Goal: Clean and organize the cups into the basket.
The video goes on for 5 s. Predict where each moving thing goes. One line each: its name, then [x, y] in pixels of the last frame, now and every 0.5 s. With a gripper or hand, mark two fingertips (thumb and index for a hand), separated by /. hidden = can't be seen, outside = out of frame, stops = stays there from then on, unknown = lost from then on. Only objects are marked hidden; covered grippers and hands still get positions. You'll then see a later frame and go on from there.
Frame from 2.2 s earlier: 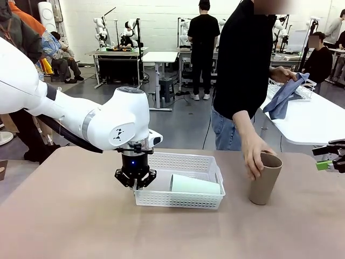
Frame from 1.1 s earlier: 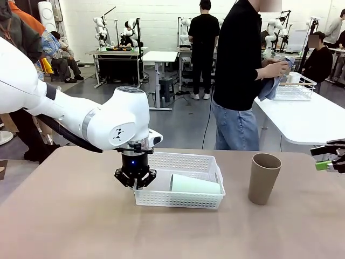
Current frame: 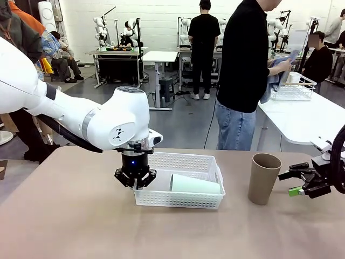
brown cup: [264, 179] [264, 179] [264, 179] [264, 179] [264, 179] [264, 179] [265, 179] [265, 171] [268, 148] [269, 144] [246, 144]
brown cup: [282, 73] [283, 70] [283, 66] hidden hidden hidden [284, 63] [284, 63] [284, 62] [284, 64] hidden
blue cloth: [277, 77] [285, 74] [293, 71] [296, 71] [294, 74] [291, 72] [292, 73] [292, 73] [293, 74] [292, 76] hidden
hand on the left: [291, 59]/[291, 65] [289, 55]/[292, 60] [287, 50]/[292, 56] [286, 54]/[293, 59] [285, 61]/[293, 65] [283, 62]/[291, 66] [289, 54]/[293, 60] [289, 55]/[295, 56] [290, 56]/[297, 56] [291, 58]/[298, 57] outside
robot's right gripper: [279, 178]/[288, 192] [277, 175]/[286, 191] [276, 177]/[285, 192] [268, 183]/[278, 198] [262, 182]/[272, 196] [255, 180]/[266, 195] [254, 186]/[256, 189] [254, 175]/[261, 188] [256, 147]/[259, 160] [257, 146]/[260, 160] [245, 145]/[251, 163]

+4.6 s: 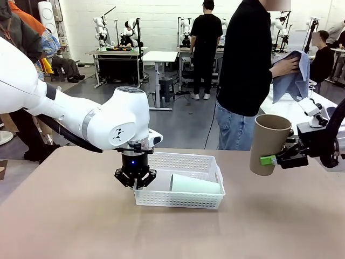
brown cup: [269, 144] [240, 144] [214, 146] [195, 150] [191, 156] [190, 159] [192, 166] [192, 170] stops
blue cloth: [292, 76] hidden hidden [288, 81] [285, 84] [281, 84] hidden [280, 80] [278, 81] [275, 84] [283, 85]
hand on the left: [291, 58]/[299, 58] outside outside outside outside outside [287, 61]/[294, 63] [289, 59]/[295, 62] outside outside [289, 60]/[296, 64]
robot's right gripper: [257, 146]/[260, 160] [237, 144]/[244, 161] [217, 156]/[221, 170] [196, 152]/[198, 165] [193, 159]/[194, 171] [192, 162]/[194, 174] [193, 169]/[195, 181] [193, 169]/[196, 183] [193, 169]/[196, 183] [189, 157]/[192, 172] [241, 130]/[248, 145]

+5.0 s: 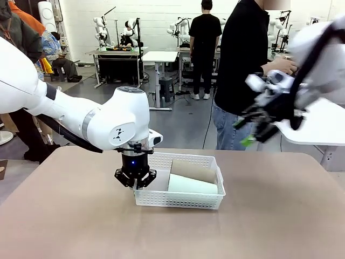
brown cup: [281, 69] [286, 73] [274, 127] [267, 163] [266, 174] [266, 183] stops
blue cloth: [283, 85] [291, 90] [290, 95] [288, 96] [284, 94] [279, 91] [274, 87] [269, 84] [275, 86] [281, 89] [294, 91]
hand on the left: [289, 60]/[296, 64] [296, 63]/[305, 67] [286, 108]/[281, 119] [282, 123]/[273, 137] [289, 92]/[287, 104] [293, 67]/[297, 76] [287, 65]/[292, 72] [281, 63]/[286, 68] [294, 63]/[298, 68] [306, 64]/[311, 67] [325, 65]/[329, 69]
hand on the right: outside outside outside [298, 74]/[297, 80] [292, 70]/[291, 76] [286, 66]/[285, 72] [279, 64]/[280, 68] [272, 61]/[275, 65] [279, 62]/[280, 66] [287, 64]/[285, 68] [299, 63]/[295, 68]
robot's right gripper: [241, 130]/[248, 145] [321, 144]/[339, 163] [315, 154]/[331, 172] [318, 150]/[334, 168] [317, 151]/[333, 169] [317, 151]/[334, 169] [317, 151]/[333, 169] [317, 151]/[333, 169] [317, 151]/[333, 169] [317, 151]/[333, 169] [307, 167]/[322, 185]

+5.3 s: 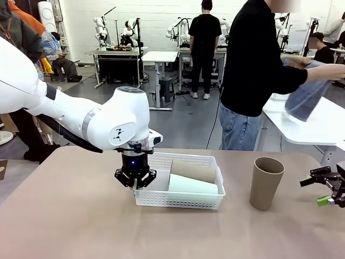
brown cup: [266, 183] [266, 183] [266, 183] [266, 183] [266, 183] [266, 183] [266, 183] [265, 183] [266, 175] [273, 136] [280, 114]
blue cloth: [308, 91] [320, 93] [316, 101] [313, 108] [309, 115] [308, 114] [306, 109] [307, 115] [308, 115] [313, 116] [315, 116]
hand on the left: [342, 67]/[344, 72] [330, 84]/[333, 91] [330, 98]/[334, 103] [330, 112]/[335, 115] [324, 120]/[329, 122] [299, 107]/[303, 110] [301, 99]/[306, 105] [317, 115]/[324, 115] [313, 115]/[320, 114] [292, 118]/[298, 119] [257, 126]/[260, 130]
hand on the right: [311, 61]/[307, 66] [299, 71]/[296, 77] outside outside outside outside [298, 89]/[301, 93] outside outside outside outside
robot's right gripper: [302, 184]/[317, 201] [294, 183]/[307, 200] [276, 178]/[288, 194] [272, 179]/[285, 194] [267, 180]/[280, 196] [263, 182]/[275, 197] [255, 185]/[267, 200] [253, 192]/[255, 195] [252, 185]/[261, 198] [259, 130]/[270, 144] [262, 123]/[272, 137]

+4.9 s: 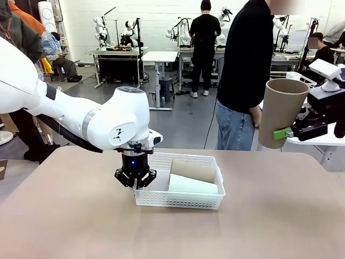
brown cup: [281, 112] [278, 121] [225, 145] [215, 149] [205, 153] [197, 155] [200, 152] [203, 152] [203, 152] [203, 152] [200, 159]
hand on the left: [257, 125]/[260, 129] [257, 131]/[259, 135] outside outside outside [255, 144]/[262, 146] stops
robot's right gripper: [263, 120]/[273, 134] [260, 128]/[271, 143] [220, 155]/[233, 169] [201, 162]/[212, 173] [199, 161]/[208, 171] [200, 163]/[205, 173] [204, 158]/[207, 168] [207, 159]/[210, 168] [206, 160]/[210, 169] [206, 160]/[211, 169] [204, 166]/[208, 175]

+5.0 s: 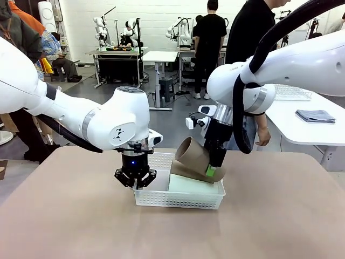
brown cup: [200, 159] [198, 164] [196, 167] stops
robot's right gripper: [204, 166]/[208, 175] [203, 170]/[207, 179] [201, 171]/[205, 181] [203, 166]/[207, 176] [243, 134]/[247, 142] [274, 154]/[278, 160] [271, 150]/[275, 156] [271, 150]/[275, 157] [271, 150]/[275, 157] [271, 150]/[275, 157] [302, 160]/[301, 155]

